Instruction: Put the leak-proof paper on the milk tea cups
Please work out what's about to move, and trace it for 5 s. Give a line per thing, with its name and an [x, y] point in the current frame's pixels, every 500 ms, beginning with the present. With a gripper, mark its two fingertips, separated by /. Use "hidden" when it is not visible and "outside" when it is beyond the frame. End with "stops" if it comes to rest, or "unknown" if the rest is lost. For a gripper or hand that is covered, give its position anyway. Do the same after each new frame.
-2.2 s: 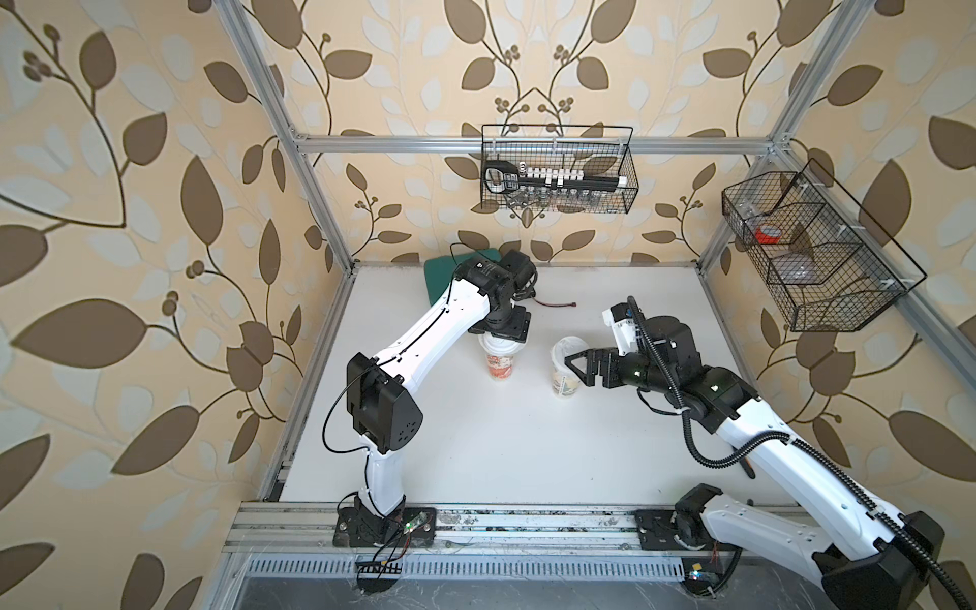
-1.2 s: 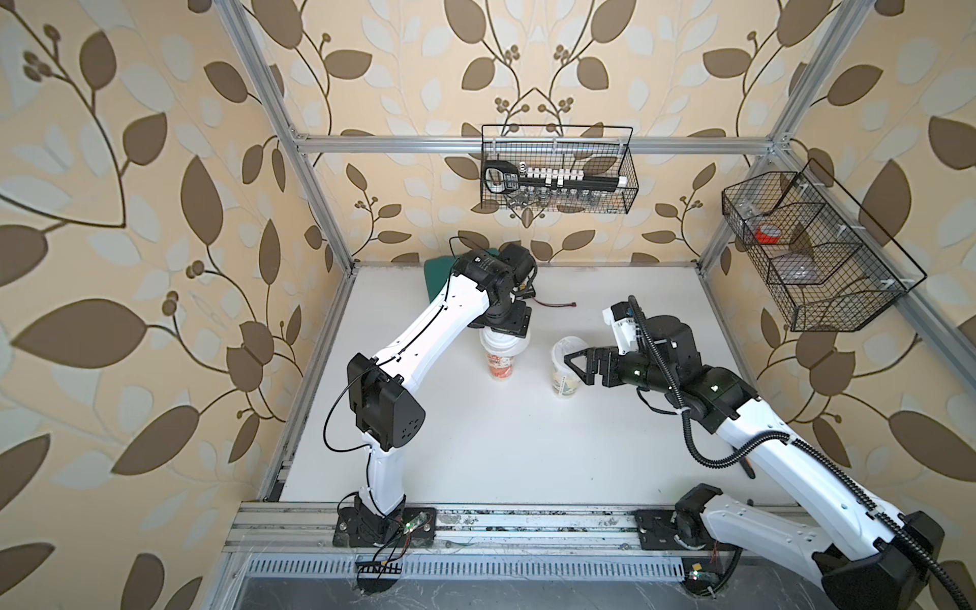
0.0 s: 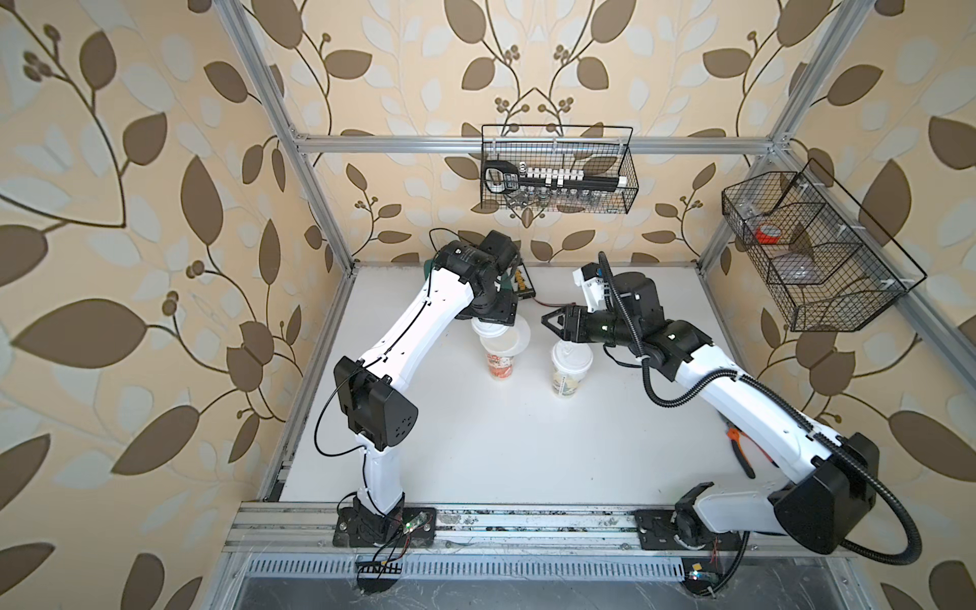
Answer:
white plastic lid: [490, 322] [477, 314] [474, 314] [474, 314] [477, 317] [484, 326] [495, 337] stops
robot's left gripper: [474, 316]/[507, 320] [461, 308]/[496, 310] [458, 308]/[493, 310] [458, 308]/[493, 310] [459, 310]/[493, 311] [469, 317]/[501, 319] [483, 331]/[513, 336] stops
robot's right gripper: [543, 319]/[558, 320] [516, 320]/[534, 321] [510, 326]/[532, 327] [501, 329]/[523, 330] [500, 329]/[525, 329] [541, 291]/[572, 294] [551, 301]/[583, 305] stops

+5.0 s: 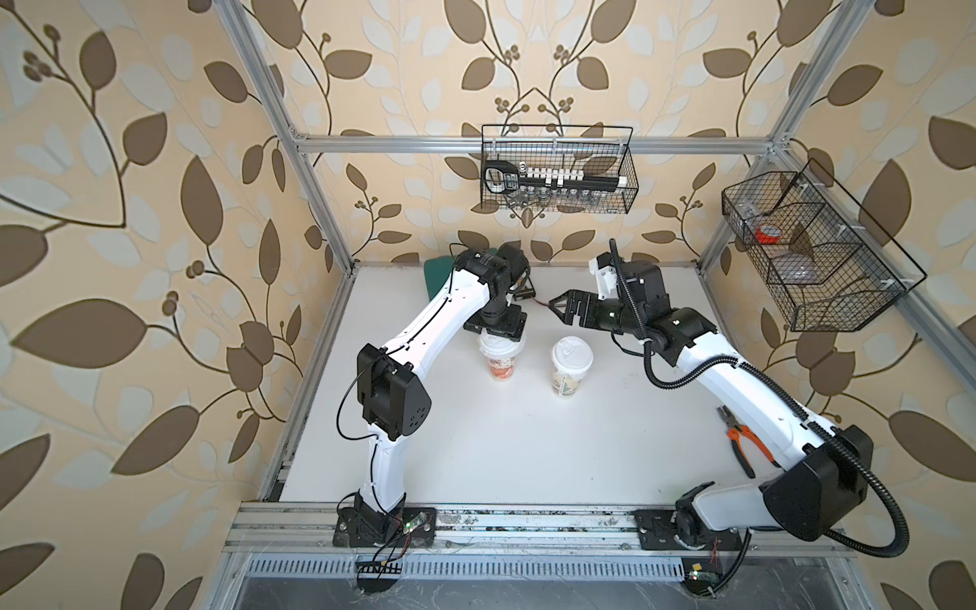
robot's left gripper: [483, 333]/[515, 340] [485, 330]/[520, 338] [480, 325]/[518, 333] [460, 333]/[482, 327] [473, 335]/[489, 329] [476, 334]/[488, 329] stops
robot's right gripper: [550, 304]/[581, 309] [550, 305]/[580, 310] [547, 306]/[576, 311] [526, 314]/[535, 315] [516, 326]/[523, 327] [515, 330]/[520, 330] [515, 330]/[520, 331] [515, 332]/[520, 332] [515, 332]/[519, 332] [515, 332]/[519, 332] [511, 323]/[519, 323]

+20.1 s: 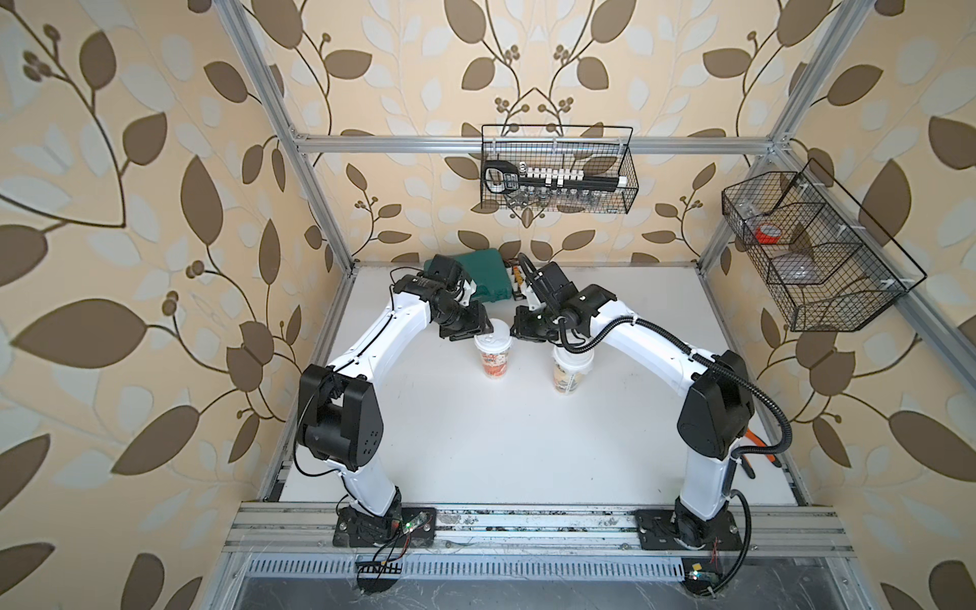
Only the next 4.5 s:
robot's left gripper: [477, 335]/[493, 331] [477, 335]/[493, 331] [478, 335]/[493, 331] [478, 335]/[493, 331] [478, 335]/[493, 331] [478, 335]/[493, 331] [478, 335]/[493, 331] [478, 335]/[493, 331] [471, 335]/[493, 330] [452, 313]/[489, 306]
robot's right gripper: [510, 333]/[517, 334] [507, 336]/[515, 337] [510, 337]/[517, 338] [514, 343]/[521, 344] [513, 342]/[519, 343] [511, 340]/[518, 341] [511, 341]/[517, 342] [511, 338]/[518, 339] [509, 320]/[518, 321] [548, 297]/[574, 299]

